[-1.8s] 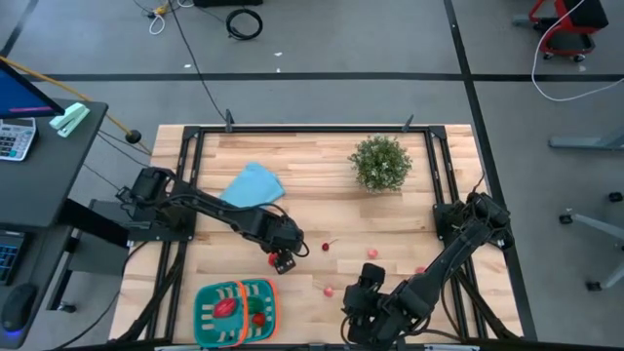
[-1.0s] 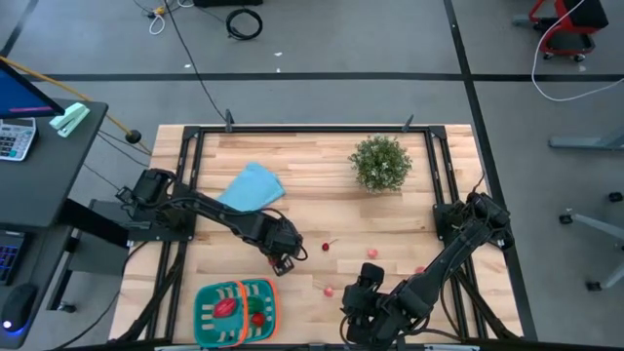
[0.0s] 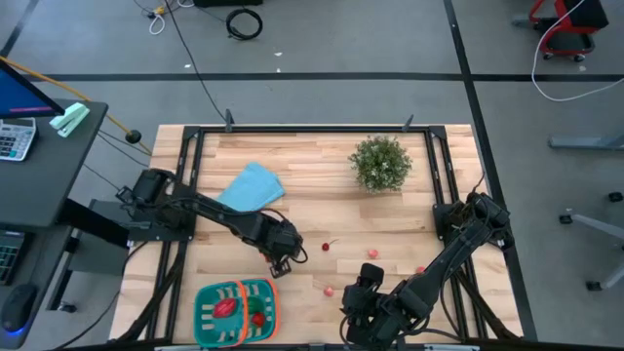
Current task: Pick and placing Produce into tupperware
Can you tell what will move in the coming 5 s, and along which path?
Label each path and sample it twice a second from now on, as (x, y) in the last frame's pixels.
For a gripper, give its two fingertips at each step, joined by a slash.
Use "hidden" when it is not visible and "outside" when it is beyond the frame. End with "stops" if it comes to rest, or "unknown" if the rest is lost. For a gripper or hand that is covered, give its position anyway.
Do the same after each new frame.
red strawberry: (268, 256) hidden (263, 301) hidden hidden hidden hidden hidden hidden hidden (259, 300)
dark red cherry: (326, 247) (326, 247) (326, 247) (326, 247) hidden hidden hidden hidden hidden hidden (257, 303)
robot's left gripper: (280, 253)/(280, 254) (274, 270)/(274, 270) (270, 290)/(271, 296) (283, 279)/(284, 290) (286, 274)/(286, 284) (286, 274)/(285, 283) (286, 274)/(286, 283) (288, 275)/(288, 282) (270, 254)/(269, 257) (264, 248)/(263, 249) (263, 248)/(263, 249)
robot's right gripper: (341, 310)/(345, 290) (341, 310)/(345, 290) (340, 310)/(345, 291) (332, 303)/(338, 285) (319, 258)/(325, 244) (321, 251)/(328, 239) (322, 250)/(329, 239) (322, 245)/(323, 243) (273, 281)/(273, 280) (249, 311)/(250, 308) (253, 310)/(253, 297)

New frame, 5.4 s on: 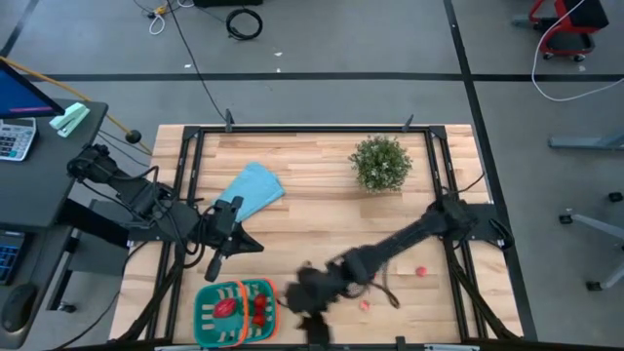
pink cherry: hidden (329, 292) (329, 292) hidden hidden (289, 288) (276, 290) (263, 292) (251, 293) stops
robot's left gripper: (263, 248)/(263, 249) (266, 250)/(265, 251) (266, 250)/(266, 252) (265, 250)/(264, 251) (265, 250)/(264, 251) (265, 249)/(265, 250) (268, 245)/(268, 247) (268, 245)/(268, 247) (268, 245)/(268, 246) (307, 243)/(307, 251) (349, 235)/(350, 251)
robot's right gripper: (298, 333)/(296, 317) (325, 336)/(329, 322) (315, 309)/(322, 294) (328, 294)/(337, 282) (328, 288)/(329, 287) (287, 291)/(288, 289) (259, 307)/(259, 305) (260, 309)/(260, 301) (275, 311)/(275, 300) (357, 311)/(360, 299) (382, 299)/(385, 286)

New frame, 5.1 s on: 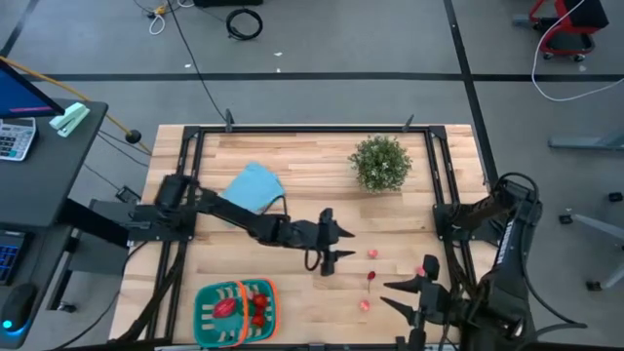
pink cherry: (372, 253) (372, 253) (372, 253) (372, 253) (372, 253) (370, 255) (359, 266) hidden hidden hidden hidden
robot's left gripper: (354, 237)/(355, 252) (372, 244)/(374, 259) (371, 240)/(373, 254) (375, 243)/(377, 257) (372, 248)/(374, 261) (371, 248)/(372, 253) (357, 266)/(357, 266) (289, 296)/(289, 297) (253, 296)/(254, 300) (256, 287)/(260, 299) (263, 279)/(264, 288)
robot's right gripper: (380, 296)/(383, 283) (372, 290)/(375, 277) (372, 290)/(375, 278) (372, 290)/(375, 277) (372, 289)/(375, 277) (372, 289)/(375, 277) (372, 290)/(376, 277) (372, 289)/(375, 276) (372, 287)/(376, 275) (375, 296)/(378, 285) (411, 290)/(417, 283)

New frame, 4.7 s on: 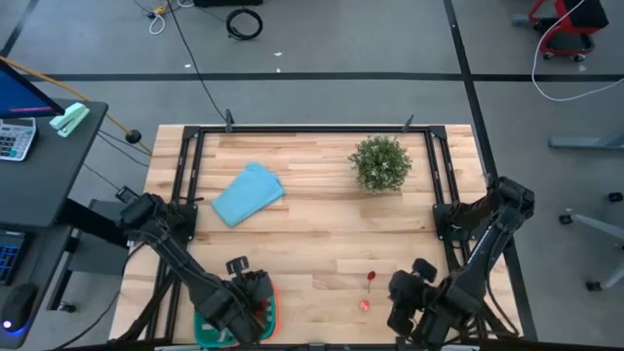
pink cherry: hidden hidden hidden hidden hidden hidden (282, 294) (263, 301) (265, 312) stops
robot's left gripper: (258, 284)/(261, 295) (265, 276)/(266, 283) (267, 272)/(269, 279) (268, 272)/(269, 279) (268, 273)/(269, 278) (266, 271)/(267, 273) (261, 262)/(261, 264) (258, 255)/(260, 265) (269, 259)/(271, 269) (343, 274)/(344, 286) (365, 278)/(367, 290)
robot's right gripper: (389, 298)/(394, 288) (417, 283)/(423, 276) (421, 276)/(428, 269) (419, 271)/(427, 263) (418, 271)/(420, 268) (368, 276)/(370, 274) (280, 300)/(280, 297) (262, 307)/(261, 296) (327, 300)/(328, 287) (377, 300)/(382, 286) (378, 308)/(383, 293)

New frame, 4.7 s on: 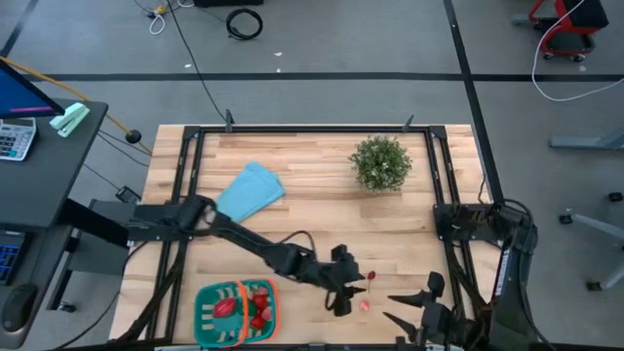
dark red cherry: (371, 276) (371, 276) (371, 276) (371, 276) (372, 275) (376, 274) (361, 274) (341, 272) hidden hidden hidden
robot's left gripper: (364, 280)/(365, 291) (366, 274)/(367, 288) (372, 268)/(372, 283) (374, 267)/(375, 282) (373, 268)/(374, 283) (373, 275)/(373, 277) (367, 275)/(367, 275) (293, 285)/(293, 285) (259, 306)/(259, 308) (262, 296)/(263, 308) (265, 293)/(266, 303)
robot's right gripper: (382, 311)/(387, 295) (375, 303)/(380, 288) (371, 298)/(376, 284) (371, 299)/(376, 284) (371, 299)/(376, 284) (371, 299)/(376, 284) (371, 299)/(376, 285) (370, 303)/(375, 288) (370, 303)/(375, 289) (370, 320)/(374, 306) (363, 312)/(367, 303)

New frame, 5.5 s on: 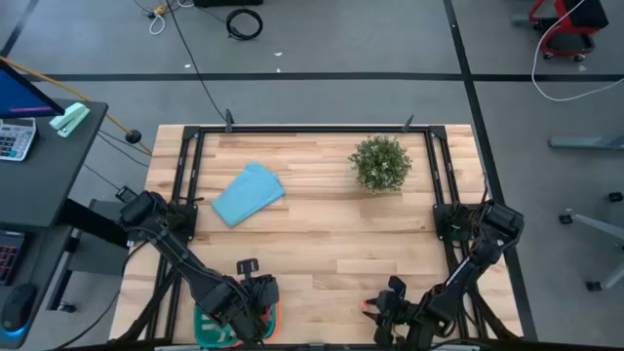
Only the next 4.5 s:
pink cherry: (365, 305) (365, 304) (365, 298) (365, 290) (325, 291) (285, 293) (253, 295) stops
robot's left gripper: (266, 292)/(267, 300) (266, 292)/(267, 299) (266, 292)/(267, 299) (267, 292)/(267, 298) (263, 266)/(263, 266) (241, 239)/(243, 244) (240, 238)/(242, 245) (238, 242)/(239, 246) (212, 202)/(213, 203) (232, 242)/(231, 244)
robot's right gripper: (362, 312)/(365, 302) (359, 311)/(363, 296) (363, 305)/(369, 290) (362, 292)/(364, 289) (298, 295)/(299, 290) (252, 326)/(251, 320) (256, 302)/(256, 290) (327, 280)/(328, 265) (409, 264)/(407, 245) (414, 309)/(402, 295)

